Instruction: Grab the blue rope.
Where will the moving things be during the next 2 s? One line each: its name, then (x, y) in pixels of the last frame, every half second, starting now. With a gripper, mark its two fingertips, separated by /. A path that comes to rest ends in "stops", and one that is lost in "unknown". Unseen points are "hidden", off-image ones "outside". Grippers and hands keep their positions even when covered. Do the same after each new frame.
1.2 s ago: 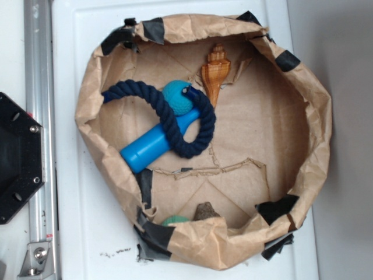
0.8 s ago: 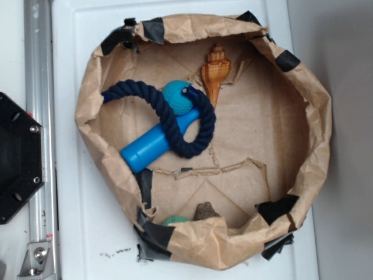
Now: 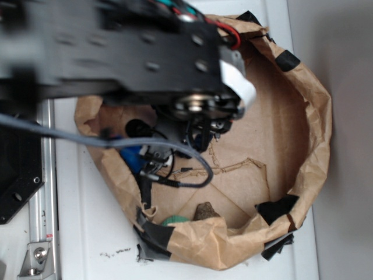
dark blue rope: (169, 116) (177, 104) (180, 96) (204, 117) (228, 139)
black robot gripper: (156, 127)/(197, 107) (164, 107)/(185, 94) (168, 99)/(182, 89) (197, 119)/(212, 108) (226, 138)/(241, 128)

